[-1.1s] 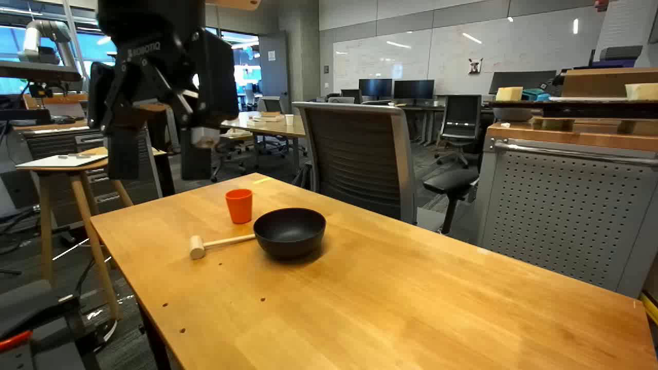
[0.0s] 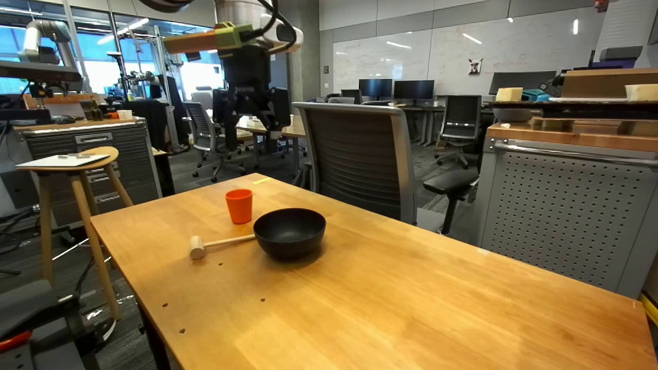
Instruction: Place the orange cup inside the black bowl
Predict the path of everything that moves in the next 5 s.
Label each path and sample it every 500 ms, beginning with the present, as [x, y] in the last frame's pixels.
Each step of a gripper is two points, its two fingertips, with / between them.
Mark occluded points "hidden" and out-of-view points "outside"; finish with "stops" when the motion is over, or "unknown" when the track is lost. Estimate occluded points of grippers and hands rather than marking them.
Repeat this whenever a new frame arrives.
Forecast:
orange cup: [240, 206] [240, 206] [240, 206] [240, 206] [240, 206] [240, 206] [240, 206] [240, 205] [251, 198] [290, 176] [299, 184]
gripper: [271, 153]/[234, 150] [273, 170]/[241, 167] [260, 187]/[230, 182] [269, 189]/[241, 184] [270, 197]/[242, 190] [263, 198]/[235, 190] [263, 202]/[235, 195] [256, 208]/[244, 204] [255, 206]/[253, 206] [303, 176]/[301, 176] [311, 186]/[308, 185]

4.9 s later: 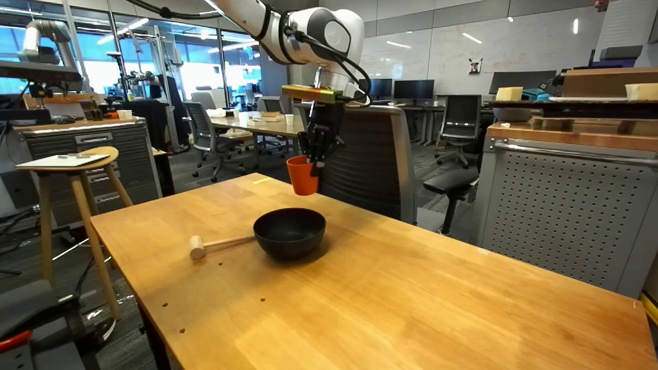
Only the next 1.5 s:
orange cup: [303, 175] [289, 207] [296, 222] [294, 223]
gripper: [315, 177]/[313, 176] [300, 211]/[297, 210] [306, 225]/[300, 222] [325, 202]/[302, 194]

